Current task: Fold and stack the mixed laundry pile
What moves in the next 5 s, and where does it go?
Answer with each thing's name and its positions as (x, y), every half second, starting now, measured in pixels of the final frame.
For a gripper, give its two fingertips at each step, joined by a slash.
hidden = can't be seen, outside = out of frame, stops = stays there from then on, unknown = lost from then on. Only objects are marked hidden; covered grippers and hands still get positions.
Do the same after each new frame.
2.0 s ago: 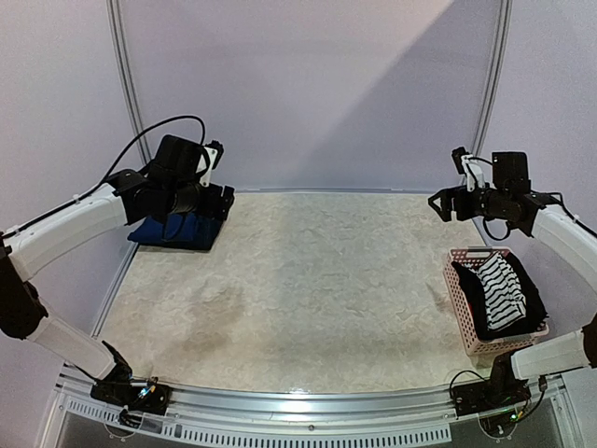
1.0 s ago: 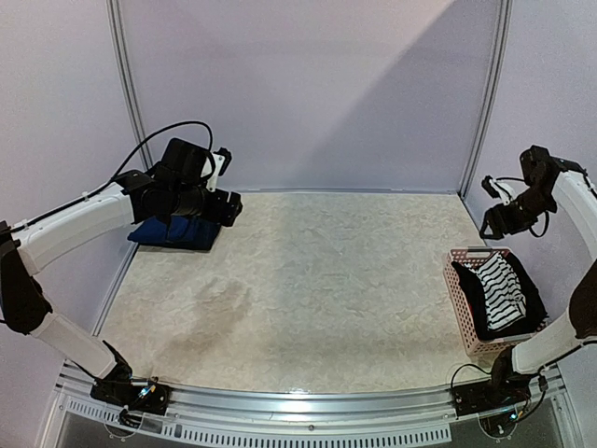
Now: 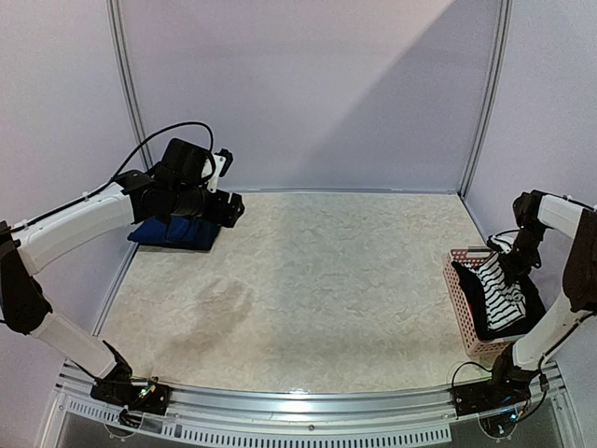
black and white striped tank top: (499, 290) (503, 249) (424, 203) (376, 248) (367, 312) (367, 312) (367, 312) (367, 312) (367, 312) (348, 305) (301, 283)
robot's left gripper: (212, 200)/(242, 210) (213, 202)/(244, 212) (219, 205)/(248, 218) (205, 193)/(235, 203) (246, 256)/(268, 266) (220, 267)/(242, 272) (211, 268)/(234, 273) (209, 268)/(231, 273) stops
robot's right gripper: (507, 283)/(507, 283) (518, 203)/(518, 203) (445, 127)/(445, 127) (405, 161)/(412, 161) (360, 285)/(364, 270) (330, 320)/(331, 306) (333, 314)/(333, 310) (326, 308)/(327, 298) (330, 327)/(330, 313) (321, 308)/(321, 307) (373, 191)/(379, 185)

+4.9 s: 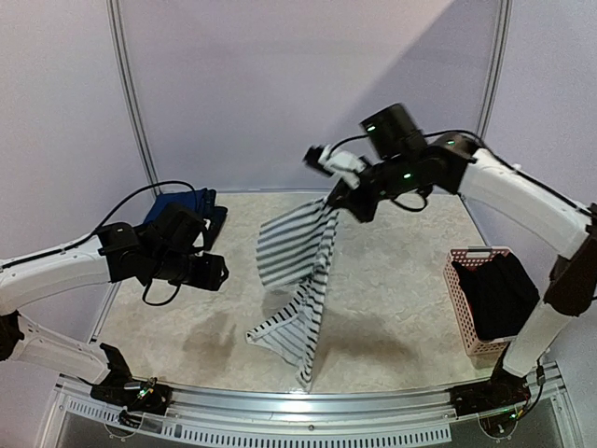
black and white striped tank top: (296, 282) (315, 287) (315, 287) (315, 287) (314, 284) (307, 272) (299, 277) (295, 287) (295, 287) (295, 286) (297, 305)
robot's left gripper: (205, 270)/(227, 274) (227, 278)/(248, 283) (253, 280)/(271, 286) (239, 294)/(254, 301) (240, 303)/(250, 308) (232, 295)/(232, 295) (170, 238)/(174, 238) (189, 260)/(201, 263) (230, 317)/(242, 326) (242, 329)/(252, 339) (249, 277)/(249, 277)
robot's right gripper: (330, 205)/(330, 204) (397, 242)/(408, 235) (356, 280)/(361, 267) (354, 282)/(357, 274) (356, 274)/(357, 274) (361, 220)/(361, 219) (420, 231)/(430, 229) (388, 292)/(392, 280) (369, 316)/(368, 300) (359, 302)/(359, 301) (373, 276)/(373, 275)

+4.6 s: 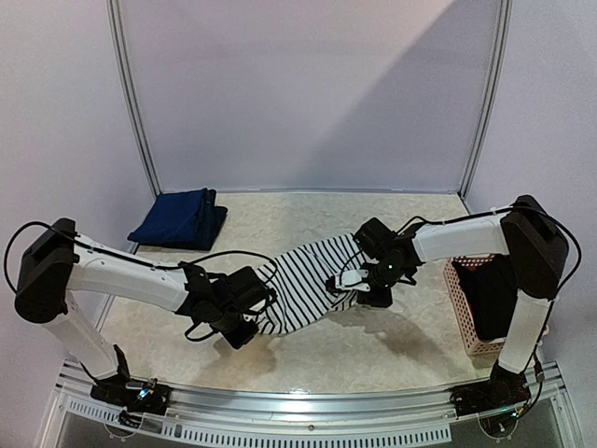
black and white striped tank top: (295, 286) (298, 312) (301, 339) (302, 350) (302, 350) (302, 350) (309, 340) (314, 333) stops
robot's left gripper: (245, 330)/(248, 333) (233, 251)/(233, 251) (219, 243)/(229, 249) (212, 248)/(227, 254) (212, 265)/(227, 271) (213, 271)/(228, 277) (233, 291)/(245, 300) (244, 293)/(255, 302) (258, 284)/(270, 291) (258, 270)/(266, 282) (263, 277)/(266, 288)
robot's right gripper: (360, 302)/(360, 302) (387, 255)/(387, 255) (381, 249)/(385, 246) (390, 268)/(395, 260) (385, 298)/(389, 288) (385, 296)/(386, 295) (394, 250)/(394, 249) (393, 254)/(393, 253) (391, 257)/(392, 256) stops

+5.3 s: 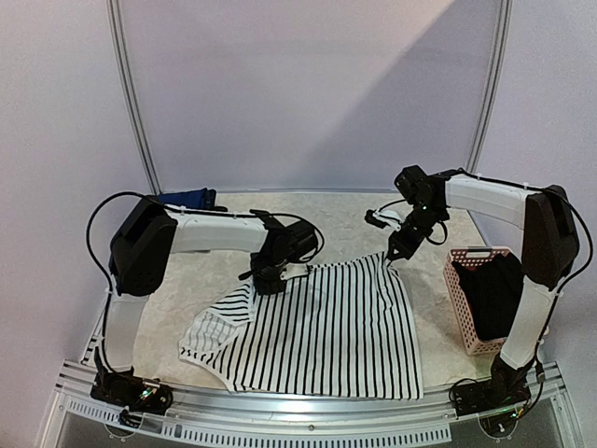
black and white striped tank top: (314, 333) (314, 324) (313, 275) (315, 235) (323, 216) (313, 243) (303, 270) (298, 284) (298, 284) (299, 286) (312, 294)
robot's left gripper: (263, 281)/(264, 288) (262, 277)/(263, 277) (254, 224)/(254, 224) (243, 156)/(243, 156) (233, 148)/(233, 148) (233, 159)/(233, 159) (240, 186)/(252, 195) (211, 266)/(226, 274) (192, 300)/(207, 305) (178, 291)/(194, 293) (197, 259)/(212, 259)
robot's right gripper: (390, 258)/(390, 258) (390, 259)/(390, 259) (390, 226)/(391, 226) (414, 161)/(414, 160) (447, 156)/(447, 155) (432, 185)/(432, 184) (393, 194)/(401, 190) (401, 285)/(403, 272) (400, 332)/(399, 315) (406, 334)/(406, 333) (428, 344)/(425, 329)

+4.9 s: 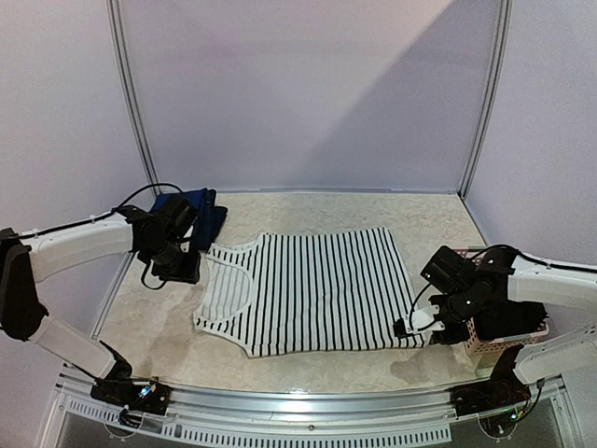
robot's left gripper: (182, 278)/(198, 279) (233, 242)/(237, 242) (238, 245)/(241, 245) (237, 234)/(243, 235) (255, 272)/(261, 281) (272, 357)/(274, 368) (266, 360)/(268, 368) (265, 363)/(265, 363) (264, 364)/(264, 364) (259, 351)/(259, 351) (254, 326)/(254, 326)
robot's right gripper: (431, 343)/(427, 329) (410, 328)/(409, 312) (406, 342)/(403, 325) (416, 347)/(415, 341) (435, 342)/(434, 334) (437, 352)/(433, 336) (435, 353)/(431, 337) (435, 357)/(431, 342) (430, 349)/(429, 348) (434, 344)/(434, 343) (435, 327)/(435, 327)

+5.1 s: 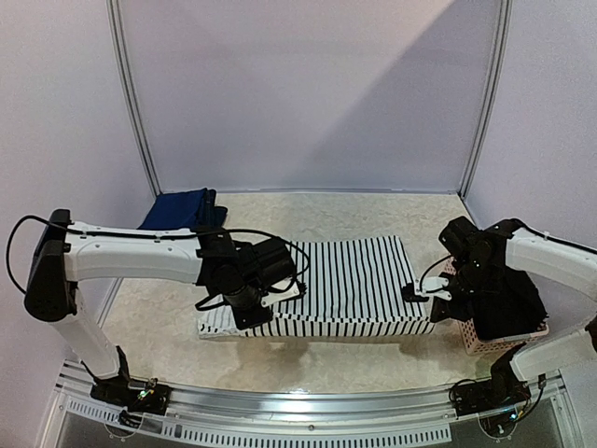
robot's left gripper: (257, 314)/(257, 314) (257, 299)/(257, 299) (259, 289)/(259, 289) (259, 286)/(259, 286) (251, 264)/(256, 270) (234, 291)/(239, 296) (210, 303)/(214, 306) (201, 304)/(206, 307) (200, 312)/(204, 314) stops
robot's right gripper: (433, 320)/(433, 320) (423, 302)/(423, 302) (417, 295)/(417, 295) (413, 291)/(413, 289) (415, 268)/(420, 260) (410, 294)/(413, 287) (406, 302)/(409, 296) (407, 300)/(410, 295) (407, 299)/(411, 291) (415, 308)/(417, 297) (415, 328)/(414, 315)

